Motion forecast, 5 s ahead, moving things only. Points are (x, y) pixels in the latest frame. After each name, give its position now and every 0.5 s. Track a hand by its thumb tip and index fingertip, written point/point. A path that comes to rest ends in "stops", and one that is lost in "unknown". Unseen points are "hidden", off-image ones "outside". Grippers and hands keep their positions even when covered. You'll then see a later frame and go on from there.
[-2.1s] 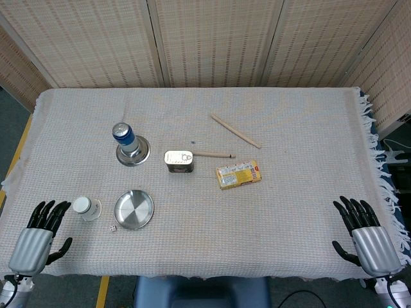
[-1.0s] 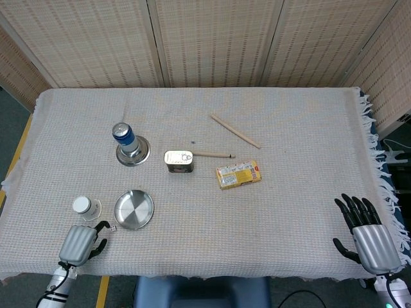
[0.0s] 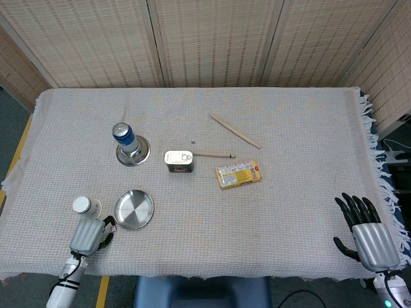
small white die: (113, 228) (114, 230) (105, 227) (116, 216) (124, 211) (125, 208) (124, 209) (124, 209) (124, 209) (124, 209) hidden
white paper cup: (87, 208) (87, 208) (87, 208) (87, 208) (87, 208) (87, 208) (87, 208) (88, 208) (91, 208) (103, 206) (127, 208)
left robot hand: (112, 234)/(114, 225) (114, 233)/(116, 226) (106, 230)/(107, 223) (116, 219)/(118, 212) (124, 215)/(126, 207) (115, 211)/(118, 197) (92, 212)/(96, 185) (82, 218)/(86, 190) (84, 216)/(89, 195) (95, 215)/(99, 195) (118, 216)/(125, 195)

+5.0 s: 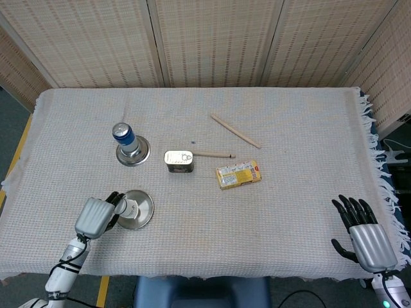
white paper cup: (127, 208) (132, 211) (134, 207) (132, 210) (128, 209) (131, 214) (132, 216) (129, 213) (130, 214) (126, 212) (113, 205)
round steel dish: (134, 209) (134, 209) (136, 210) (134, 210) (134, 212) (135, 215) (135, 216) (132, 214) (133, 217) stops
left robot hand: (118, 216)/(125, 195) (125, 219)/(132, 198) (126, 215)/(134, 194) (124, 216)/(133, 196) (121, 216)/(130, 196) (125, 221)/(134, 201) (126, 223)/(135, 203) (123, 220)/(131, 200) (123, 222)/(132, 202) (120, 220)/(129, 200) (107, 213)/(115, 193)

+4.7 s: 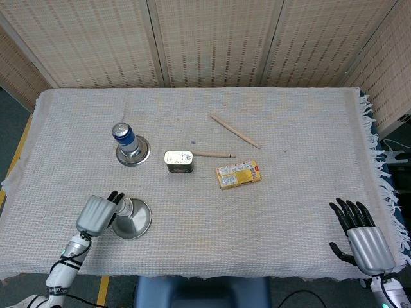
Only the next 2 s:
white paper cup: (121, 206) (108, 204) (97, 204) stops
left robot hand: (115, 214)/(124, 194) (101, 212)/(108, 192) (90, 212)/(96, 192) (85, 215)/(91, 191) (85, 218)/(92, 187)

